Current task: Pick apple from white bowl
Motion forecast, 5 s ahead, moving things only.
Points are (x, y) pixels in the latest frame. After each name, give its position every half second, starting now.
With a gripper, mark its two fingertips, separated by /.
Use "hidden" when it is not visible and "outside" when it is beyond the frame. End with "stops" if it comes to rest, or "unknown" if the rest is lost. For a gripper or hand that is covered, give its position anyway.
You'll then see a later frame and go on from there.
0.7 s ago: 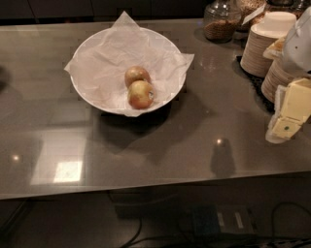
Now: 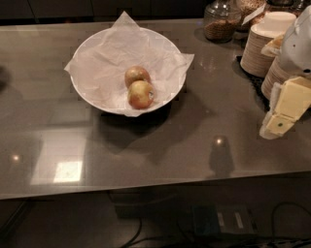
robot gripper with cream fingers: (267, 135)/(264, 51) (241, 123)/(239, 43) (221, 115)/(217, 35) (205, 108)/(197, 27) (189, 102)/(177, 20) (172, 99)/(163, 33) (159, 97)/(152, 42) (151, 95)/(144, 47) (147, 96)/(142, 53) (145, 97)/(141, 61) (144, 100)/(139, 69)

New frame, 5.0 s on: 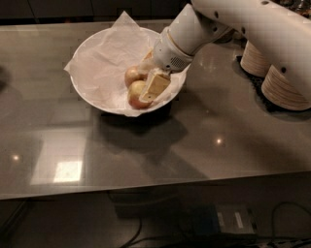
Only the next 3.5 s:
yellow-red apple: (141, 94) (139, 95) (138, 95) (138, 95) (138, 95) (141, 90) (147, 76) (154, 62)
reddish apple: (138, 78) (135, 79) (132, 79) stops
robot gripper with cream fingers: (144, 100)/(139, 69) (143, 103)/(137, 74) (142, 106)/(135, 79) (141, 108)/(134, 83) (142, 108)/(135, 84) (144, 103)/(137, 79) (149, 89)/(143, 65) (153, 75)/(149, 52)

